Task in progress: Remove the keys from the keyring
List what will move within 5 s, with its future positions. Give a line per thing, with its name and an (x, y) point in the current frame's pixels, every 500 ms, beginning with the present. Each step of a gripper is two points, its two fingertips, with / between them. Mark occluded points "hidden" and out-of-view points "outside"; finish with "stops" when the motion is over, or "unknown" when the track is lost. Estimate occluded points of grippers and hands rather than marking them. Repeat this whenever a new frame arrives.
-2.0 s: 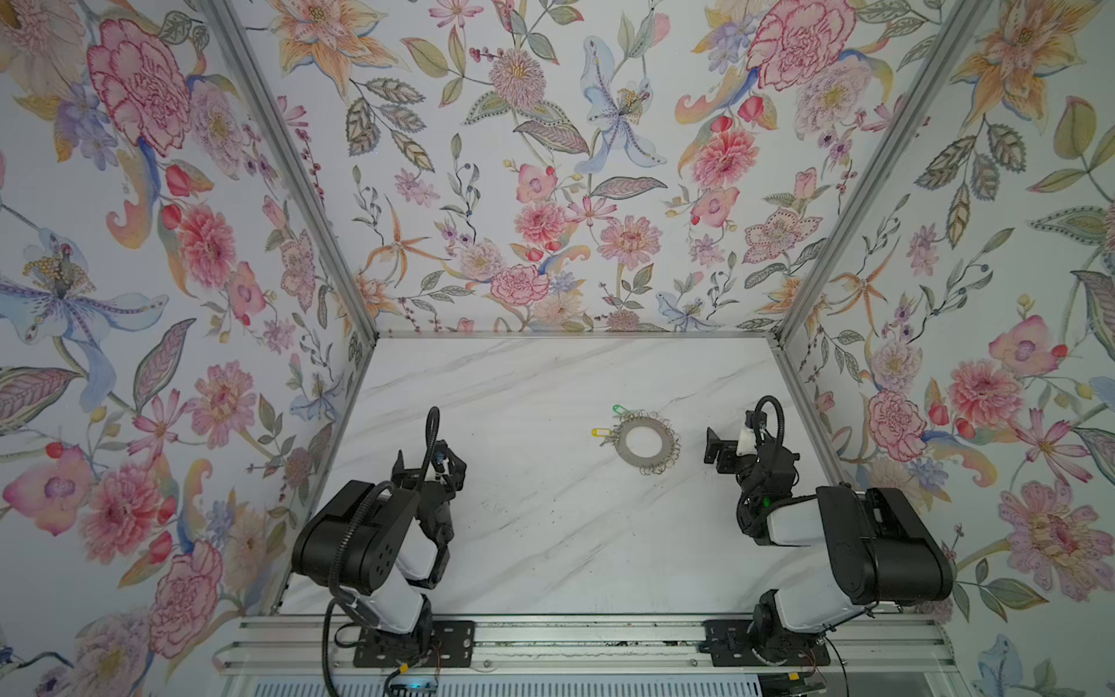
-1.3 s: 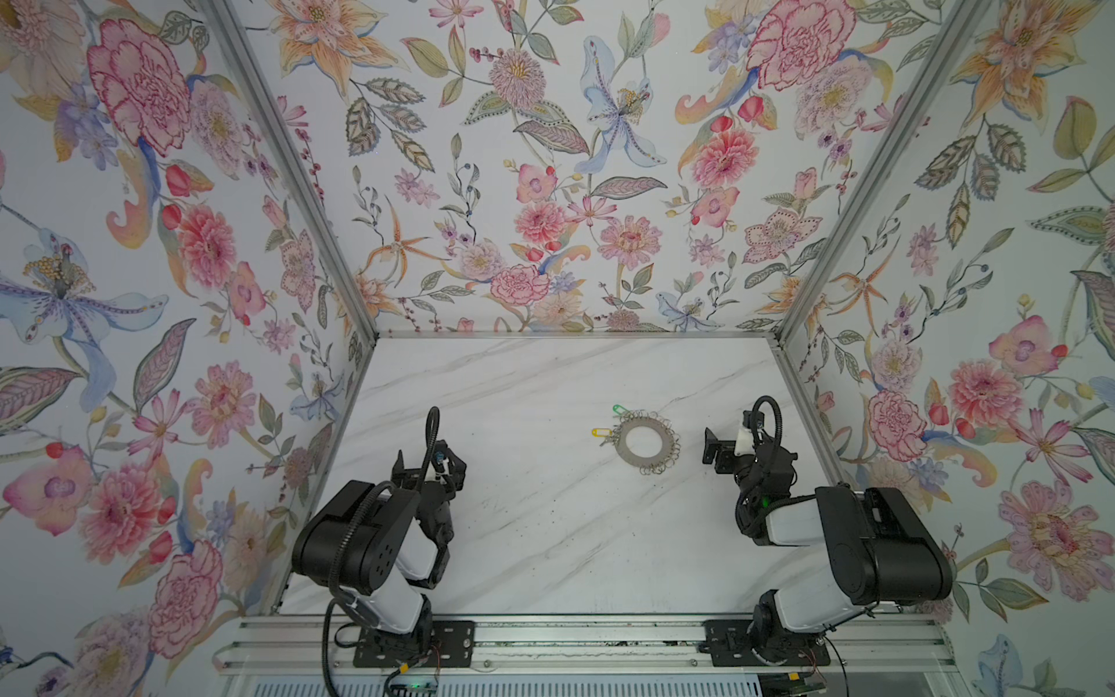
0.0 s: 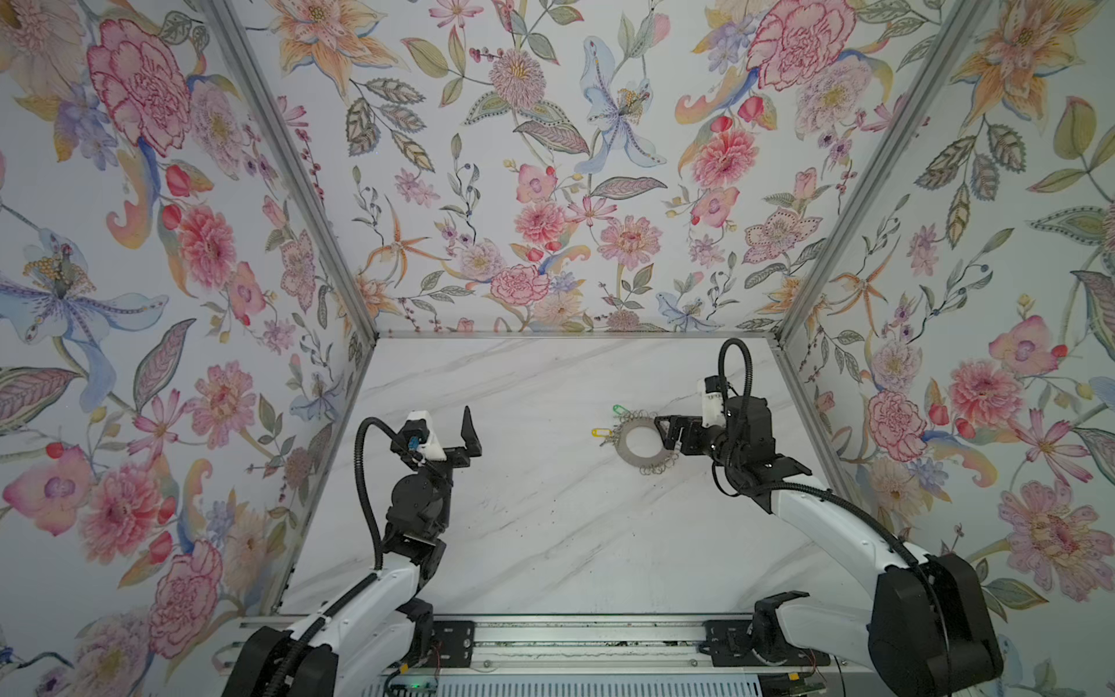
large metal keyring disc: (645, 443) (645, 443) (646, 441) (662, 446) (661, 447) (661, 448) (662, 449) stops
key with yellow tag: (601, 434) (601, 434) (604, 429) (624, 444) stops
robot's left gripper: (417, 412)/(466, 408) (438, 431)/(482, 428) (443, 433)/(486, 430) (443, 434)/(486, 432) (457, 434)/(499, 436) (460, 429)/(501, 433) (463, 428)/(504, 432) stops
robot's right gripper: (661, 418)/(696, 418) (613, 433)/(635, 433) (614, 428)/(619, 428) (634, 451)/(639, 450) (641, 431)/(652, 431) (625, 413)/(636, 413) (633, 417)/(641, 417) (652, 436)/(661, 435) (634, 424)/(641, 423) stops

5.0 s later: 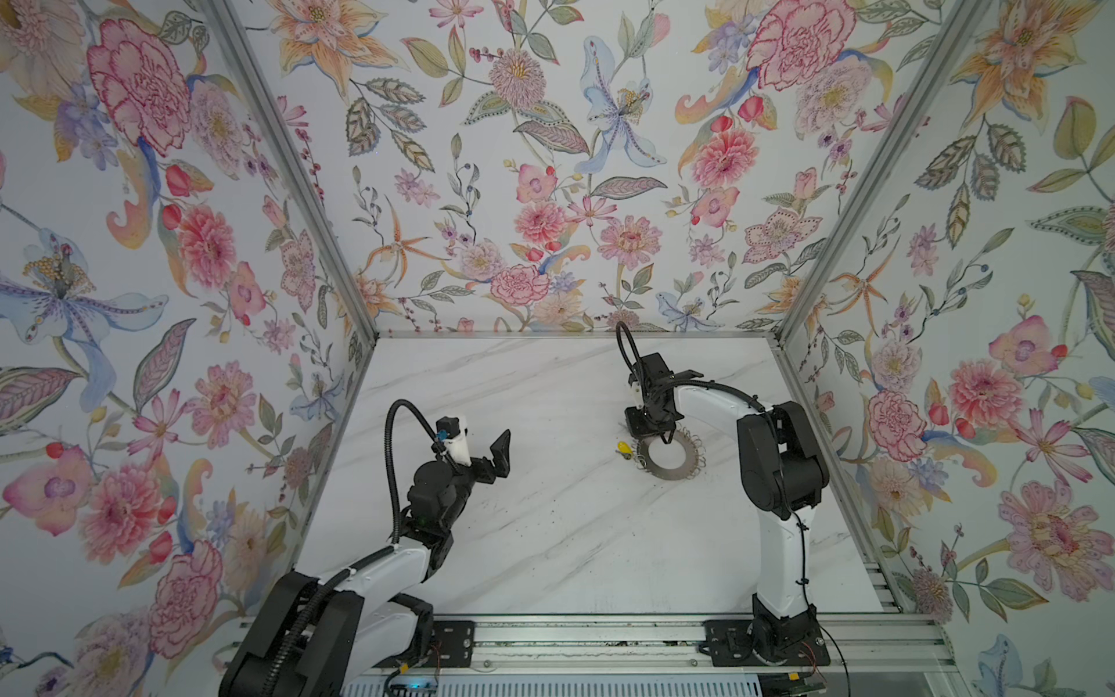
large metal keyring disc: (669, 453) (669, 453) (669, 454) (669, 455) (663, 473) (641, 476) (622, 472) (604, 467) (598, 465) stops
key with yellow tag: (625, 450) (625, 450) (625, 450) (625, 451) (629, 481) (631, 507) hidden hidden hidden hidden (597, 500)
key with green tag: (629, 423) (629, 425) (630, 426) (632, 427) (628, 458) (621, 471) hidden hidden hidden (594, 445) (594, 453)
robot's left gripper: (469, 428)/(509, 433) (469, 428)/(509, 432) (469, 428)/(509, 432) (469, 429)/(509, 433) (472, 432)/(511, 436) (501, 431)/(532, 442) (560, 442)/(579, 464) (571, 447)/(588, 467) (601, 464)/(613, 484) (576, 444)/(592, 463) (560, 443)/(574, 455)
robot's right gripper: (634, 430)/(640, 429) (640, 424)/(646, 423) (638, 427)/(643, 426) (641, 431)/(641, 431) (631, 455)/(631, 455) (621, 461)/(621, 461) (616, 458)/(616, 458) (604, 449)/(604, 449) (599, 434)/(599, 434) (606, 441)/(606, 441) (608, 446)/(608, 445)

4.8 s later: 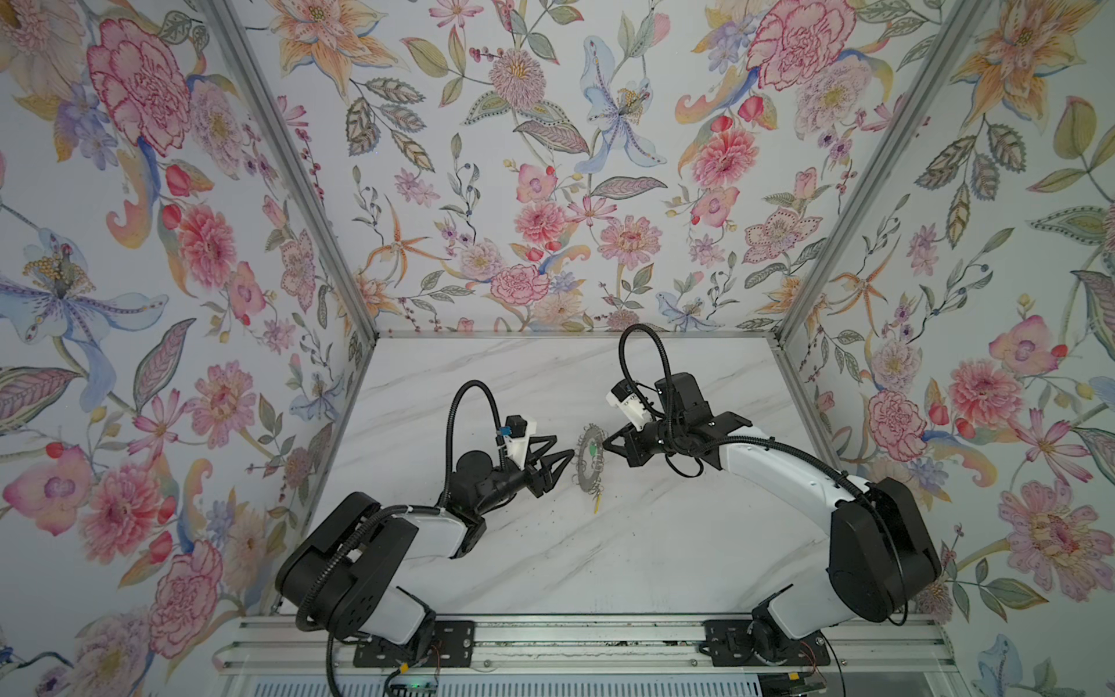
key with yellow tag: (596, 502) (599, 497) (600, 493) (596, 493) (591, 492) (584, 493) (577, 496) (578, 500) (608, 490) (582, 482) hidden
key with green tag: (594, 453) hidden hidden hidden hidden hidden hidden hidden hidden (568, 453) (571, 454)
robot's left gripper: (557, 439)/(573, 453) (570, 444)/(583, 455) (591, 450)/(599, 459) (600, 445)/(605, 453) (605, 452)/(607, 455) (606, 454)/(606, 454) (591, 452)/(591, 452) (590, 449)/(590, 449) (587, 446)/(587, 446) (573, 438)/(573, 438) (573, 440)/(573, 440)
robot's right gripper: (604, 443)/(604, 443) (614, 452)/(614, 452) (613, 451)/(613, 451) (613, 451)/(613, 451) (613, 452)/(613, 452) (612, 452)/(612, 451) (612, 454)/(616, 450) (595, 451)/(599, 446) (593, 448)/(597, 444) (596, 444)/(599, 439) (584, 463)/(587, 459)

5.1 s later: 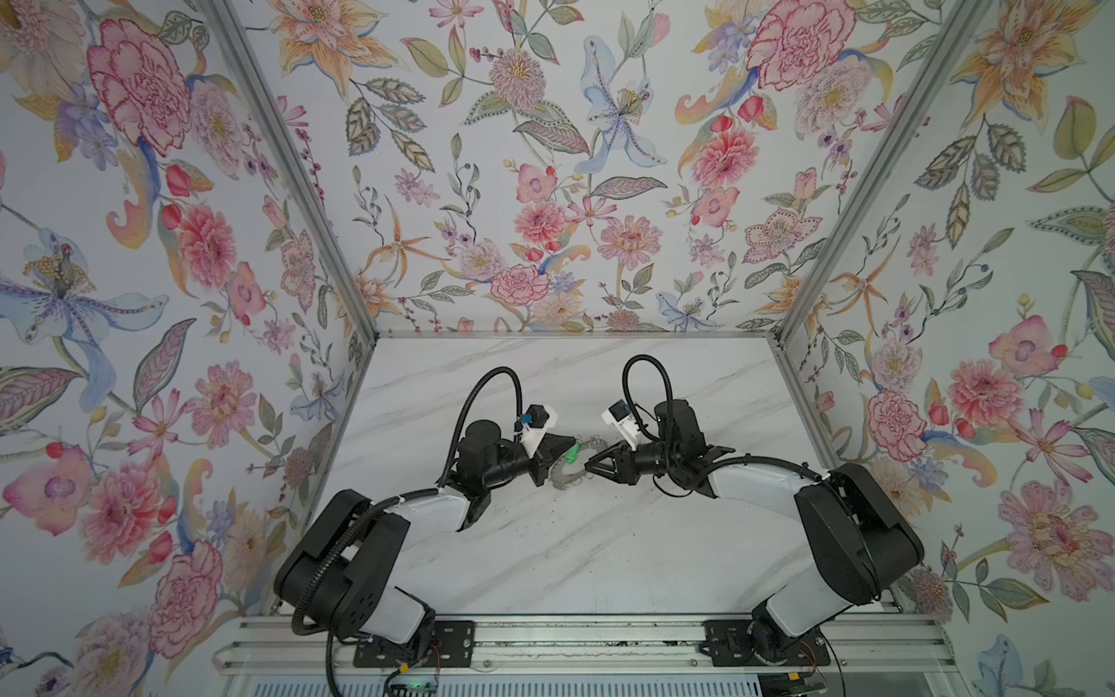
robot's right gripper: (586, 465)/(590, 460) (598, 425)/(603, 422) (586, 438)/(591, 436) (584, 456)/(589, 453) (586, 447)/(591, 443) (578, 438)/(581, 433) (573, 449)/(574, 443) stops

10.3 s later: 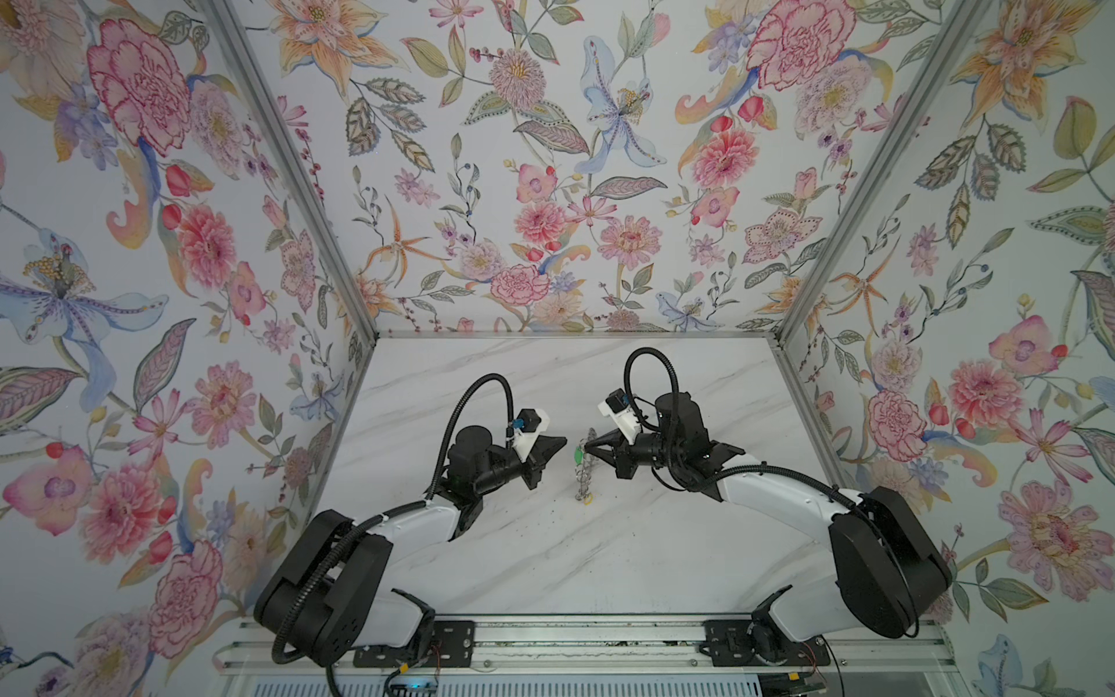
key with yellow tag: (587, 498) (582, 505) (587, 508) (590, 514) (588, 515) (586, 516) (586, 515) (587, 509) (588, 517) stops
robot's left gripper: (565, 441)/(565, 441) (569, 446)/(572, 451) (568, 447)/(576, 459) (572, 456)/(576, 463) stops

